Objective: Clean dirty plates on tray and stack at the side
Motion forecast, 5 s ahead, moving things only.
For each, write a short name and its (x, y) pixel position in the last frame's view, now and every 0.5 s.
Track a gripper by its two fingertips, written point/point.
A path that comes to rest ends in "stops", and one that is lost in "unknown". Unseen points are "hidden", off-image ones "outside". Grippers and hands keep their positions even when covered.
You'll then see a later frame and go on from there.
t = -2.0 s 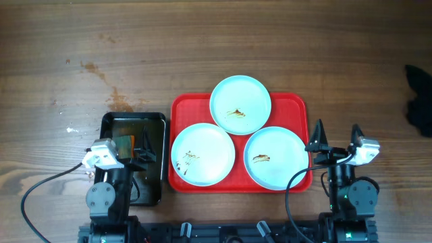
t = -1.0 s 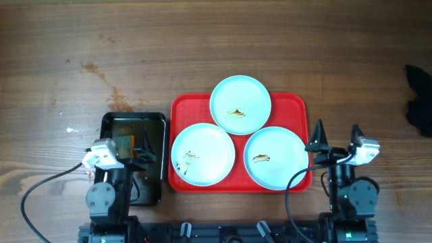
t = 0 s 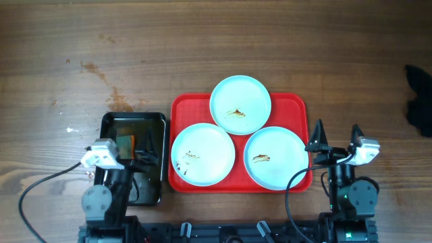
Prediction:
green and orange sponge: (124, 147) (126, 156) (126, 157) (126, 157) (126, 157) (126, 157) (136, 155) (136, 151) (146, 147) (172, 153) (174, 152)
robot's left gripper: (113, 129)/(146, 128) (116, 133)/(149, 123) (120, 138)/(152, 126) (110, 137)/(132, 132) (115, 140)/(142, 133) (114, 150)/(138, 142) (139, 144)/(139, 144) (137, 139)/(137, 139) (150, 129)/(150, 129) (180, 135)/(180, 135) (180, 135)/(180, 135)
robot's right gripper: (320, 121)/(354, 125) (320, 121)/(354, 125) (320, 121)/(354, 125) (320, 121)/(354, 125) (320, 121)/(354, 125) (320, 121)/(354, 125) (320, 121)/(354, 125) (320, 121)/(354, 125) (320, 121)/(354, 125) (320, 121)/(354, 125) (299, 131)/(332, 125)

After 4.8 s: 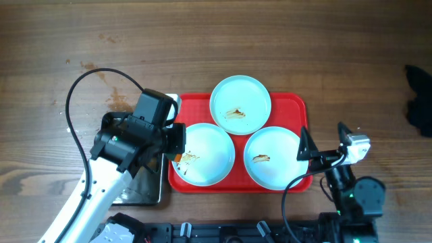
green and orange sponge: (172, 153) (177, 150) (181, 148) (183, 147) (185, 145) (185, 145) (185, 145) (188, 144) (192, 142) (197, 140) (237, 137)
pale blue plate with brown streak: (276, 158) (276, 158) (276, 158) (276, 158) (276, 158) (276, 158) (276, 158) (274, 156) (270, 154) (267, 151) (265, 150)
pale blue plate with brown smear: (240, 105) (240, 105) (240, 105) (240, 105) (240, 105) (240, 105) (240, 105) (238, 104) (235, 102) (231, 100) (229, 99)
robot's left gripper: (179, 136)/(180, 136) (182, 132)/(182, 132) (187, 132)/(187, 132) (189, 131)/(190, 131) (190, 129)/(191, 129) (190, 129)/(191, 129) (190, 129)/(191, 129) (191, 128)/(191, 128) (190, 129)/(191, 129) (192, 129)/(193, 129) (250, 132)/(250, 132)
robot's right gripper: (304, 127)/(339, 123) (271, 137)/(294, 142) (233, 165)/(262, 162) (252, 160)/(284, 162) (244, 151)/(271, 152) (228, 146)/(248, 148) (269, 138)/(291, 144) (291, 159)/(313, 168) (286, 167)/(300, 174) (290, 168)/(291, 169) (290, 168)/(290, 169)

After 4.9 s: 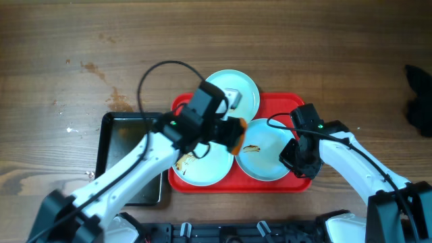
green and orange sponge: (236, 136) (248, 142) (260, 147) (265, 149) (261, 147) (253, 143) (251, 145) (253, 147) (253, 148) (246, 149) (245, 129)
pale blue plate with brown smear: (229, 99) (229, 99) (229, 99) (228, 99) (225, 99) (224, 99) (224, 99) (224, 99) (223, 99) (221, 99) (219, 99)
robot's left gripper: (242, 131)/(243, 131) (273, 142)/(273, 142) (265, 145)/(265, 145) (274, 156)/(274, 156) (264, 146)/(264, 146) (261, 136)/(261, 136) (250, 126)/(250, 126) (276, 148)/(276, 148) (245, 134)/(245, 134) (251, 139)/(252, 139) (247, 115)/(247, 115)

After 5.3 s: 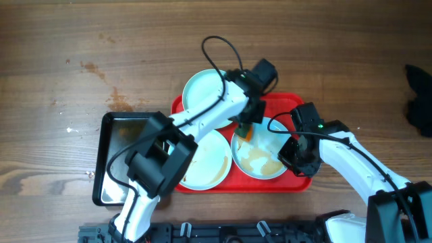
green and orange sponge: (244, 131) (249, 147) (241, 147) (238, 138) (213, 120) (164, 109) (148, 121) (151, 143) (153, 149) (155, 153) (155, 153)
pale blue plate with brown streak: (262, 148) (262, 148) (261, 147) (261, 146) (261, 146) (265, 143) (275, 135) (284, 130) (297, 134) (300, 139) (296, 157)
robot's left gripper: (251, 120)/(251, 120) (264, 137)/(264, 137) (240, 137)/(240, 137) (253, 122)/(253, 122) (216, 103)/(216, 103) (145, 91)/(145, 91) (144, 111)/(144, 111) (148, 128)/(148, 128) (151, 137)/(151, 137) (152, 143)/(152, 143) (152, 141)/(153, 141)
robot's right gripper: (288, 166)/(288, 167) (288, 166)/(288, 167) (287, 166)/(288, 166) (286, 165)/(287, 166) (286, 165)/(287, 166) (287, 165)/(287, 166) (302, 150)/(303, 150) (314, 146)/(315, 146) (329, 150)/(329, 150) (341, 147)/(341, 147) (312, 127)/(339, 143)

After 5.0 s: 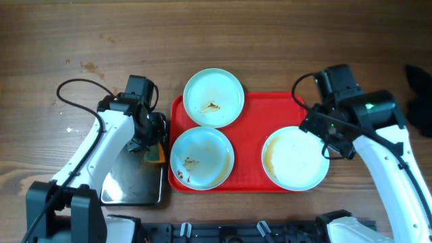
pale blue plate with brown streak: (296, 159) (296, 159) (296, 159) (296, 159) (295, 159) (293, 157) (288, 155) (292, 148) (296, 142) (300, 135) (297, 143)
robot's right gripper: (313, 126)/(341, 144) (319, 144)/(340, 164) (302, 156)/(319, 175) (306, 152)/(321, 171) (327, 147)/(342, 169) (310, 157)/(321, 179) (313, 158)/(319, 171) (316, 158)/(321, 169) (310, 160)/(315, 171) (311, 163)/(311, 163) (315, 168)/(315, 169)

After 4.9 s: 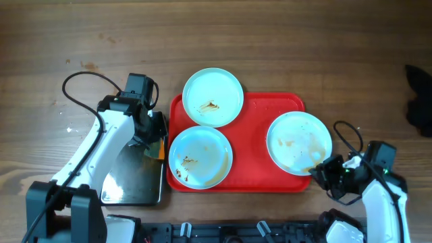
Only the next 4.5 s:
pale blue plate with brown streak: (299, 143) (285, 144) (282, 130) (307, 129) (299, 123) (303, 115) (293, 102) (320, 97) (366, 99) (367, 130)
robot's right gripper: (311, 171)/(311, 171) (316, 157)/(316, 158) (312, 145)/(312, 145) (342, 137)/(342, 137) (330, 120)/(330, 120) (326, 110)/(326, 110) (315, 91)/(315, 91) (325, 97)/(325, 97) (398, 117)/(398, 117) (388, 158)/(388, 159)

